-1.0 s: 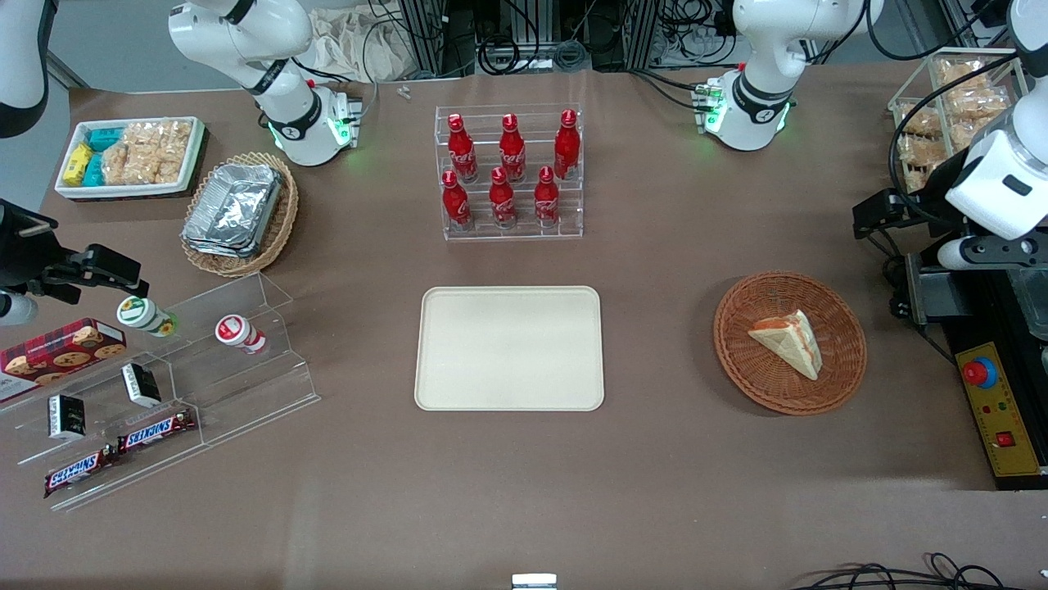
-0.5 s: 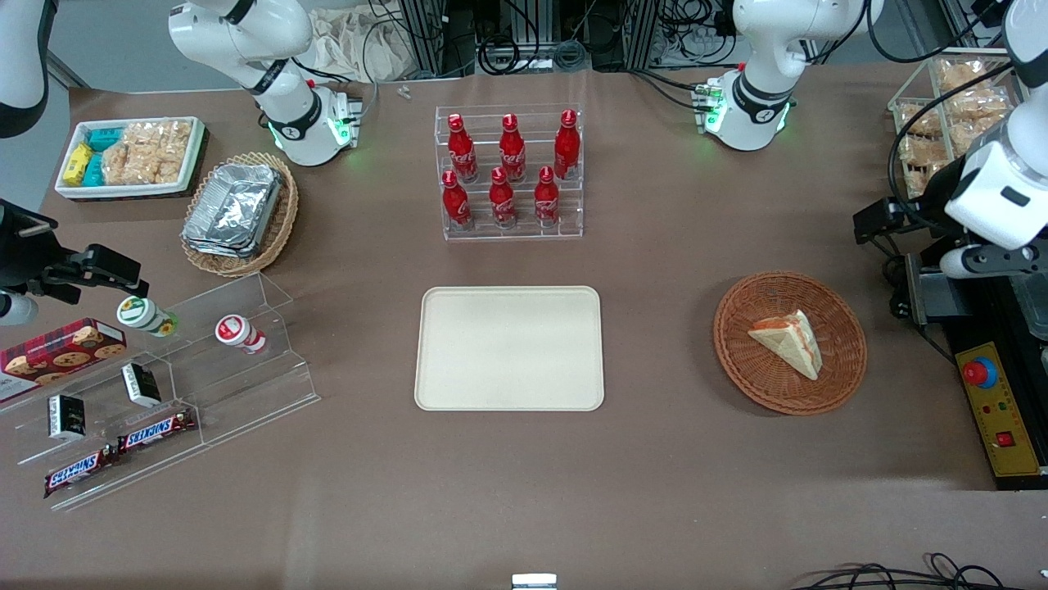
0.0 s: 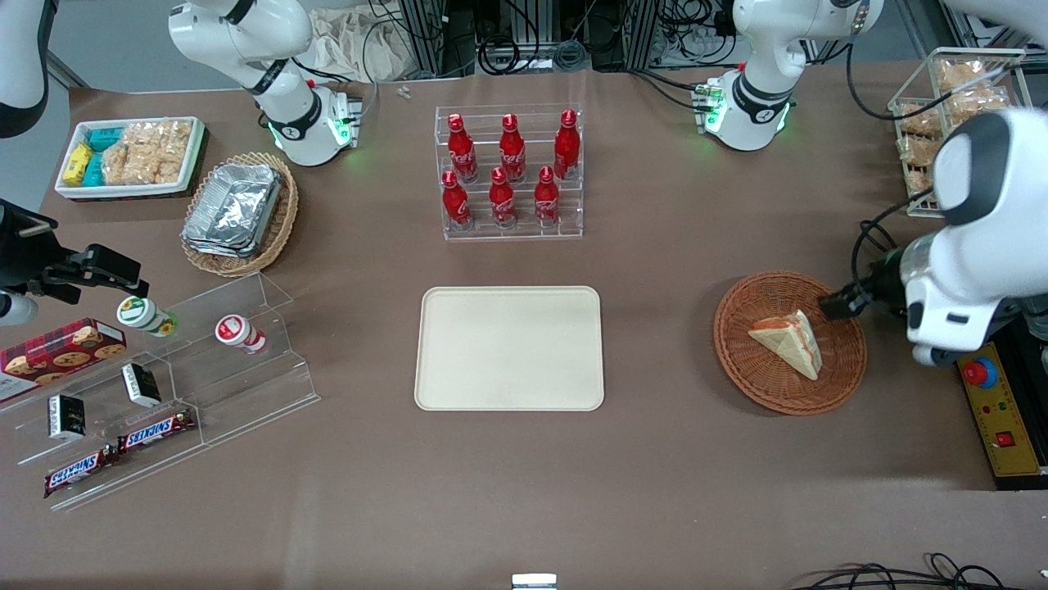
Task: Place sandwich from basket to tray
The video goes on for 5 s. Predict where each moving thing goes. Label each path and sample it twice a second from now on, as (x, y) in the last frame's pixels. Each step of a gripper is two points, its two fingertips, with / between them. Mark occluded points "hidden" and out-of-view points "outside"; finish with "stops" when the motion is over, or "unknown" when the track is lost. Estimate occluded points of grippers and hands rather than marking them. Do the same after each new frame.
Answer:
triangular sandwich: (789, 341) (789, 341) (790, 342) (796, 339) (812, 321) (783, 298) (666, 318) (587, 354) (581, 356) stops
gripper: (828, 312)/(873, 279) (801, 342)/(831, 308) (786, 344)/(812, 313) (791, 341)/(802, 328) (821, 311)/(829, 305) (785, 286)/(796, 285) (664, 299)/(676, 299) (576, 342)/(586, 342) (571, 347)/(589, 346) (559, 350)/(605, 346) (640, 324)/(695, 318)

